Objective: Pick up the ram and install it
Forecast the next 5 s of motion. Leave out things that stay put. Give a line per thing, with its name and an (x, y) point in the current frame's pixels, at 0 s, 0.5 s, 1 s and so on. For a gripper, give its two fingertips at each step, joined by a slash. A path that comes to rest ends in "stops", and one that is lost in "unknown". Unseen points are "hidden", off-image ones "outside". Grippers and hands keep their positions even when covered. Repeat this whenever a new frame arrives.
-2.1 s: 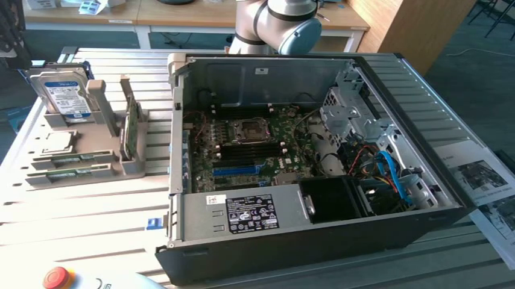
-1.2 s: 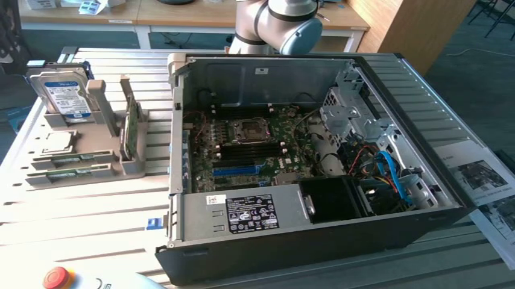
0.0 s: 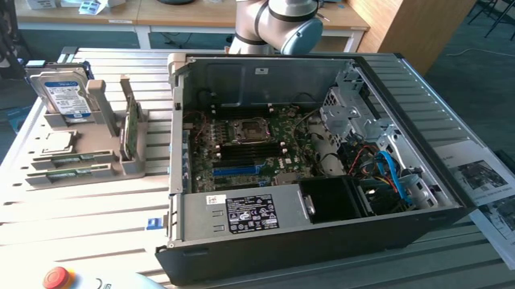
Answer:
gripper: (19, 79)/(19, 80) (21, 83)/(21, 83) (24, 87)/(24, 87) (27, 92)/(27, 92) (30, 97)/(30, 97) (33, 101)/(33, 101) (33, 102)/(33, 103) (34, 102)/(33, 103) (35, 100)/(32, 106) (35, 100)/(32, 106) (38, 104)/(35, 110)

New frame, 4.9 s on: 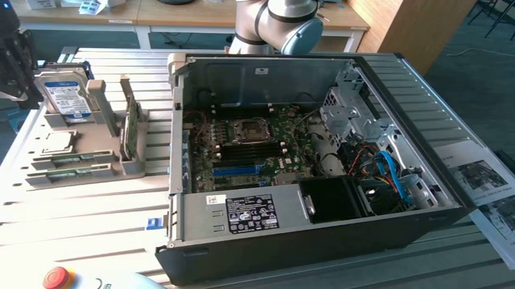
gripper: (37, 103)/(34, 109) (40, 107)/(37, 113) (43, 111)/(40, 117) (45, 115)/(42, 121) (51, 124)/(48, 130) (55, 130)/(52, 135) (57, 133)/(55, 139) (59, 136)/(57, 142) (61, 138)/(58, 144) stops

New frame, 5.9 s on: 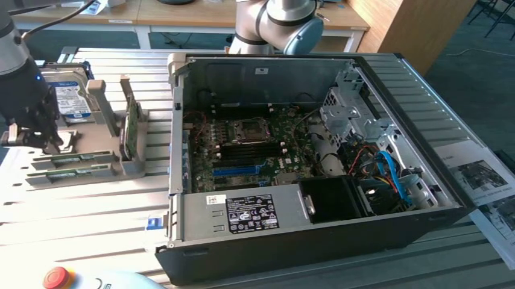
gripper: (58, 146)/(55, 152) (57, 148)/(55, 154) (56, 151)/(54, 157) (56, 151)/(54, 157) (58, 153)/(55, 159) (60, 156)/(57, 162) (62, 159)/(59, 165) stops

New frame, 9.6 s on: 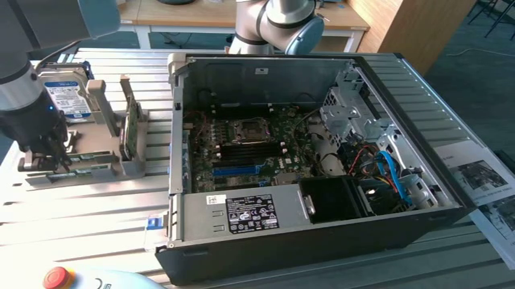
gripper: (66, 166)/(64, 172) (67, 166)/(65, 172) (69, 166)/(68, 172) (72, 166)/(70, 172) (75, 166)/(73, 172) (77, 166)/(75, 172) (80, 166)/(78, 172) stops

